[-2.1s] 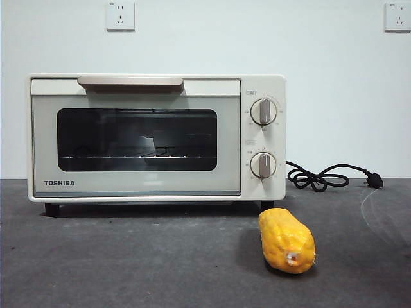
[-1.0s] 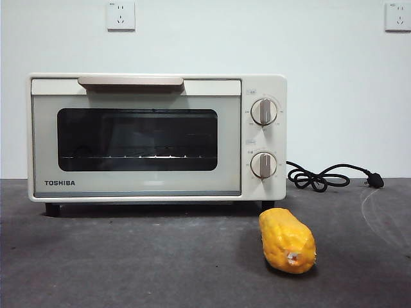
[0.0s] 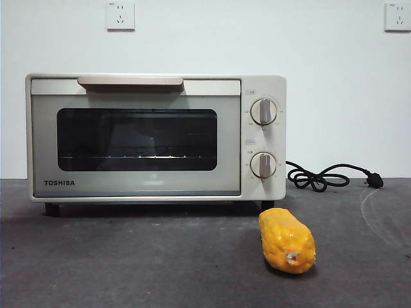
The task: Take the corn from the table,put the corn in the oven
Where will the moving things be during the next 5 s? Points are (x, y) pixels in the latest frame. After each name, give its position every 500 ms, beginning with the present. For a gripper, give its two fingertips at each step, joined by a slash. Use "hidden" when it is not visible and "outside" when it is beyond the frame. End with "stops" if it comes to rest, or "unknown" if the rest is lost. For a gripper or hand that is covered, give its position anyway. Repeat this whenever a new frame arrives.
yellow corn cob: (287, 241) (287, 241) (287, 241) (287, 241) (291, 241) (297, 211) (295, 74) hidden hidden hidden hidden
oven door with glass window: (136, 137) (136, 137) (136, 137) (136, 137) (136, 137) (136, 137) (136, 137) (136, 137) (136, 137) (132, 140) (126, 184)
left gripper: outside outside outside outside (34, 4)/(39, 1) (41, 8)/(47, 3) (92, 16)/(96, 11) (132, 59)/(135, 55) (131, 78)/(135, 76) (128, 94)/(133, 91) (116, 77)/(122, 73)
right gripper: outside outside (226, 76)/(300, 98) (234, 192)/(310, 182) (241, 253)/(299, 232) (265, 221)/(295, 203) (258, 81)/(298, 68) outside outside outside outside

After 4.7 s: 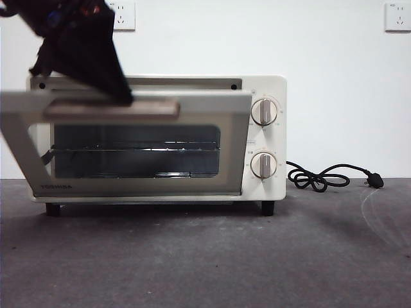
yellow corn cob: hidden hidden hidden (113, 8) (112, 98) (156, 124) (158, 138) (154, 145) stops
oven door with glass window: (129, 142) (125, 209) stops
left gripper: (127, 105)/(132, 101) (110, 60)/(116, 56) outside outside outside outside outside outside outside outside (12, 14)/(18, 9)
right gripper: outside outside outside outside (92, 104)/(117, 84) (144, 131)/(156, 112) (150, 145)/(159, 125) (129, 152)/(146, 115) (79, 121)/(107, 79) (115, 62)/(135, 42) (212, 28)/(218, 27)

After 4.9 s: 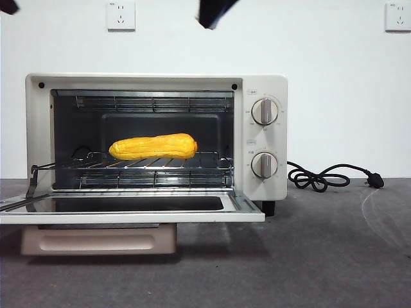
yellow corn cob: (154, 147) (154, 147) (154, 147) (154, 147) (156, 144) (159, 140) (162, 139) (162, 143) stops
oven door with glass window: (125, 210) (125, 210) (125, 210) (125, 210) (127, 198) (131, 164) (136, 136) stops
left gripper: (12, 14)/(18, 9) outside outside outside outside outside (24, 108)/(27, 104) (28, 89)/(30, 85) (34, 89)/(37, 85) (32, 91)/(35, 87) (43, 32)/(46, 28)
right gripper: (206, 28)/(213, 27) (253, 27)/(255, 24) (298, 26)/(296, 21) stops

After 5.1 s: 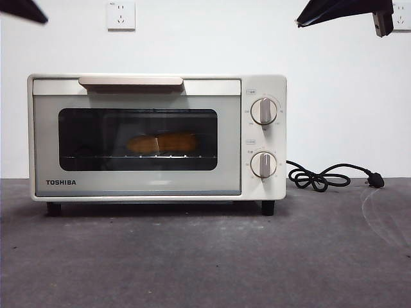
right gripper: (299, 27)/(297, 22) (299, 27)/(296, 21) (298, 26)/(295, 21) (302, 36)/(300, 31) (319, 53)/(315, 48) (333, 59)/(328, 54) (338, 60)/(333, 55) stops

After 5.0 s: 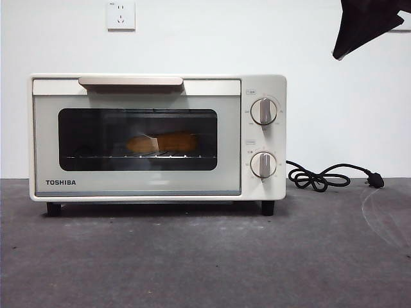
right gripper: (338, 60)/(333, 55) (338, 60)/(333, 55) (346, 62)/(341, 56) (379, 65)/(376, 60) (410, 66)/(409, 60) outside outside outside outside outside outside

